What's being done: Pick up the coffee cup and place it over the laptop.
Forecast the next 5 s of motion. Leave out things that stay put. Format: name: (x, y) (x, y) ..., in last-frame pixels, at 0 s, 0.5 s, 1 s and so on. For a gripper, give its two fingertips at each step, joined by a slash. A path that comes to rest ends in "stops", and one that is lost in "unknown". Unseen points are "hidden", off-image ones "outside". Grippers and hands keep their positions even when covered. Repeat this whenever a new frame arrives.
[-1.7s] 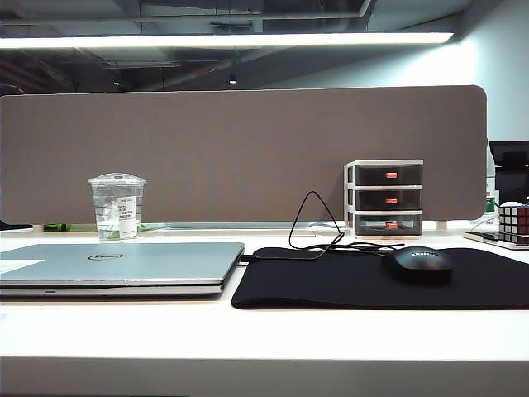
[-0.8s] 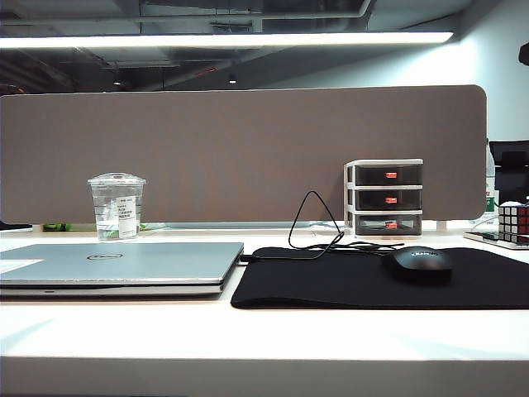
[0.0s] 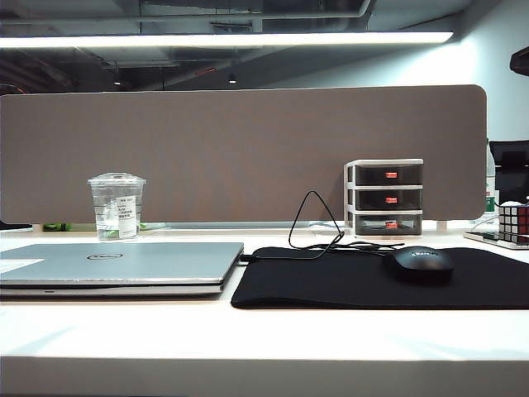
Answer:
robot's left gripper: outside outside (8, 77)/(53, 60) (58, 123)/(103, 119) (71, 166)/(116, 166) (87, 181)/(129, 181) (93, 190)/(132, 189) (95, 190)/(132, 192) (94, 203)/(131, 204) (98, 205)/(134, 205) (101, 206)/(137, 206)
robot's right gripper: (516, 61)/(516, 62) (508, 84)/(508, 85) (483, 81)/(483, 82) (427, 92)/(432, 95) (397, 98)/(403, 101) (369, 102)/(373, 105) (343, 108)/(347, 111) stops

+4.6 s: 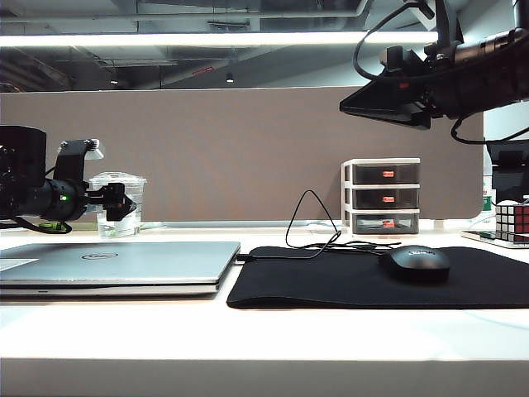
clear plastic lidded cup: (119, 205) (119, 205) (118, 205) (116, 206) (119, 197) (107, 173) (94, 176) (95, 177) (98, 184) (112, 202) (137, 203)
robot's left gripper: (98, 205)/(134, 205) (101, 207)/(139, 206) (97, 208)/(135, 206) (103, 207)/(129, 206) (107, 194)/(133, 191) (96, 173)/(123, 170) (82, 177)/(110, 170) (84, 181)/(113, 173) (87, 189)/(115, 183) (90, 207)/(118, 203) (87, 201)/(114, 197)

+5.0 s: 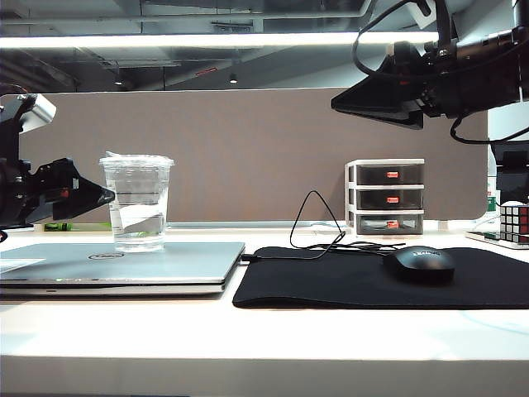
clear plastic lidded cup: (137, 203) (137, 203) (137, 203) (137, 203) (137, 203) (137, 203) (137, 203) (130, 203) (111, 203) (100, 203) (107, 203)
robot's left gripper: (87, 201)/(114, 197) (66, 125)/(75, 122) (9, 57)/(10, 57) outside outside outside outside outside outside outside outside
robot's right gripper: (333, 103)/(337, 105) (333, 102)/(336, 104) (358, 86)/(359, 86) (438, 81)/(439, 81) (515, 60)/(515, 60) outside outside outside outside outside outside

